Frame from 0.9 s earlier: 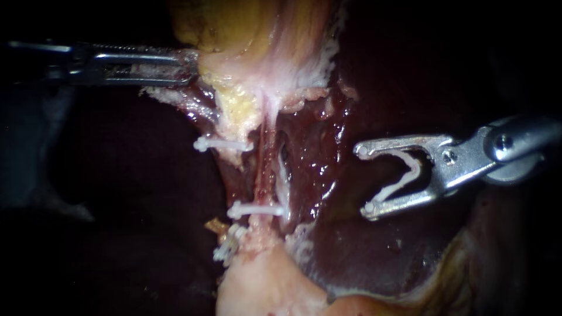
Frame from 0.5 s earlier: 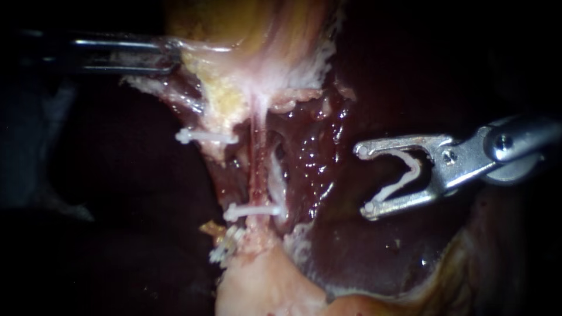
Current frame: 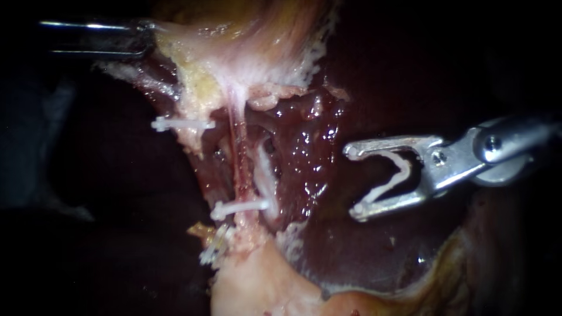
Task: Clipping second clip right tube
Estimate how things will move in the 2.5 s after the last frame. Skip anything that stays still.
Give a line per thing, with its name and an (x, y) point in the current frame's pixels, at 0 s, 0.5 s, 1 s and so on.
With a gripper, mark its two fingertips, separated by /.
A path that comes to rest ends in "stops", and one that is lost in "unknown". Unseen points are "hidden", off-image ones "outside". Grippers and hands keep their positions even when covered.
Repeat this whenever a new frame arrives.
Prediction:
white surgical clip: (382, 176) (304, 185) (281, 189) (259, 193) (239, 200) (229, 214)
right gripper: (347, 151)/(353, 213) (280, 166)/(270, 218) (258, 171)/(249, 221) (237, 177)/(228, 223) (216, 184)/(209, 229) (200, 198)/(199, 244)

